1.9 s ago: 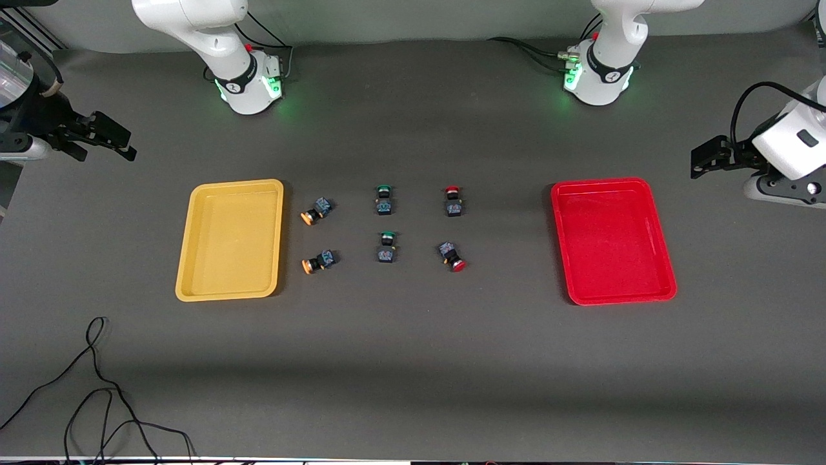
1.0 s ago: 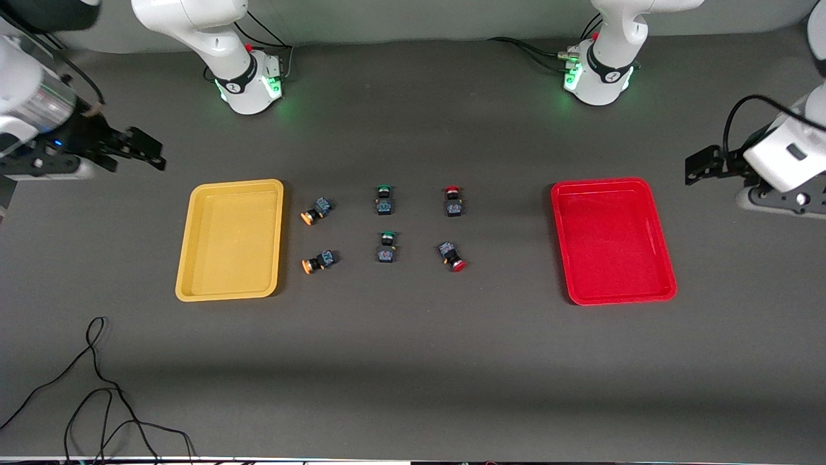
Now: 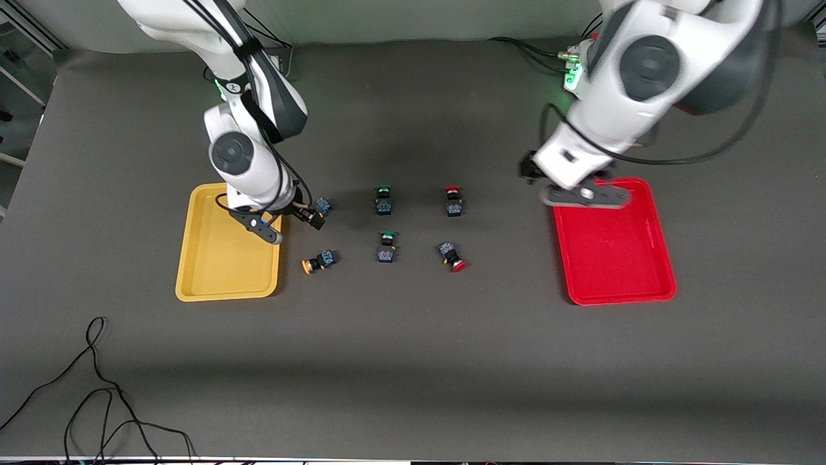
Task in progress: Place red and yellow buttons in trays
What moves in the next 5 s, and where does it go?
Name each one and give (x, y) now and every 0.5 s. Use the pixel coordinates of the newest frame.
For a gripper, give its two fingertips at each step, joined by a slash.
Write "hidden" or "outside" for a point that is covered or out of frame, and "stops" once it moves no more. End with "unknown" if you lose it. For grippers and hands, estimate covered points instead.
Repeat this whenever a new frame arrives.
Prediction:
yellow push button: (316, 211) (316, 211) (316, 211) (316, 212) (278, 205) (235, 208) (223, 213) (231, 217) (234, 218) (234, 218) hidden
red push button: (453, 201) hidden hidden hidden hidden (458, 200) (456, 202) hidden hidden (492, 209) (562, 217)
robot's left gripper: (535, 182)/(581, 183) (469, 170)/(512, 171) (445, 200)/(482, 201) (445, 214)/(478, 214) (450, 217)/(468, 217) (478, 218)/(481, 218) (461, 213)/(481, 209) (446, 209)/(474, 200) (452, 207)/(465, 203) (474, 204)/(490, 201) (597, 227)/(614, 227)
robot's right gripper: (288, 205)/(316, 224) (299, 202)/(323, 222) (306, 201)/(328, 220) (314, 209)/(323, 217) (260, 199)/(270, 209) (220, 202)/(230, 211) (221, 211)/(231, 219) (226, 213)/(236, 222) (221, 212)/(242, 230) (247, 234)/(269, 256) (303, 249)/(322, 276)

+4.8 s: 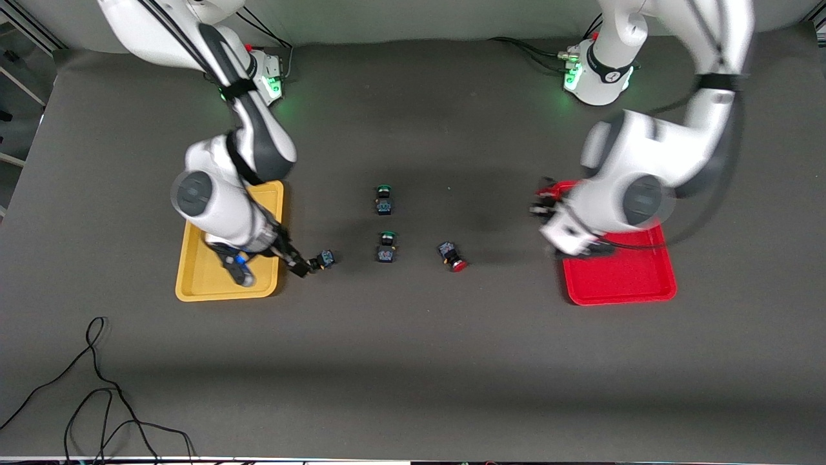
yellow push button: (319, 261) (319, 261) (314, 258) (306, 254) (295, 251) (273, 253) (250, 254) (235, 256) stops
red push button: (547, 204) (581, 234) hidden hidden hidden hidden hidden (591, 249) stops
red push button: (452, 256) (452, 256) (452, 256) (452, 256) (452, 256) hidden hidden hidden hidden (600, 227) (610, 233)
robot's left gripper: (546, 212)/(563, 212) (600, 246)/(616, 246) (585, 248)/(609, 249) (573, 249)/(612, 244) (484, 261)/(517, 243) (451, 264)/(480, 247) (451, 266)/(476, 253) (457, 264)/(469, 257) (486, 261)/(500, 255) (595, 240)/(612, 238) (630, 244)/(646, 245)
robot's right gripper: (290, 244)/(309, 270) (312, 251)/(329, 278) (313, 250)/(328, 274) (318, 259)/(326, 271) (279, 243)/(289, 255) (212, 242)/(222, 252) (222, 251)/(233, 259) (232, 254)/(242, 263) (224, 253)/(245, 272) (184, 237)/(213, 251) (132, 188)/(172, 194)

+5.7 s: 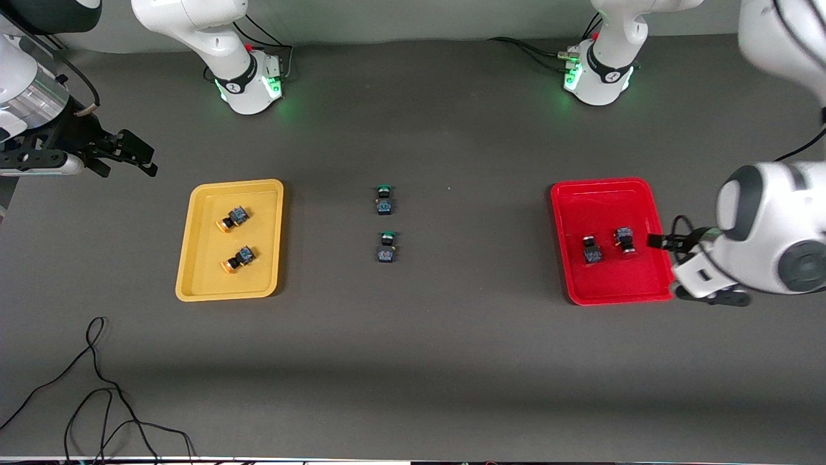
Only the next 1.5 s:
robot's left gripper: (658, 238)/(701, 243) (703, 185)/(758, 191) (703, 169)/(761, 176) (697, 173)/(753, 180)

